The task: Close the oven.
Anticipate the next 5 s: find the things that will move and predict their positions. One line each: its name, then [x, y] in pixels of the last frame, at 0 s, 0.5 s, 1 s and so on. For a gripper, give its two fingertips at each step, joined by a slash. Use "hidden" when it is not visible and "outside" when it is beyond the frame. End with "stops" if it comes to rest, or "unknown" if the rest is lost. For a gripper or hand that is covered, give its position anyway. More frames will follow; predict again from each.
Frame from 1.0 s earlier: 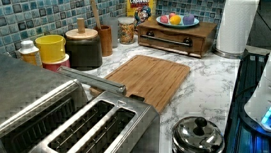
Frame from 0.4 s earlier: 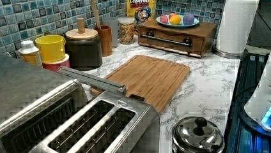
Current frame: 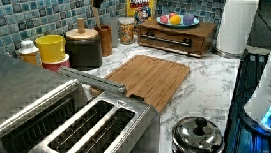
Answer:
toaster oven door with metal handle: [77, 98] [77, 98] [77, 98] [77, 98] [77, 98] [77, 98] [77, 98] [77, 98] [77, 98] [76, 96] [70, 93]
black robot gripper: [94, 7]/[97, 8] [90, 19]/[93, 21] [96, 44]/[99, 46] [105, 69]/[108, 71] [100, 76]/[103, 78] [94, 77]/[97, 79] [92, 78]/[96, 80] [93, 79]/[96, 81] [93, 78]/[96, 79] [92, 73]/[95, 75] [82, 67]/[86, 69]

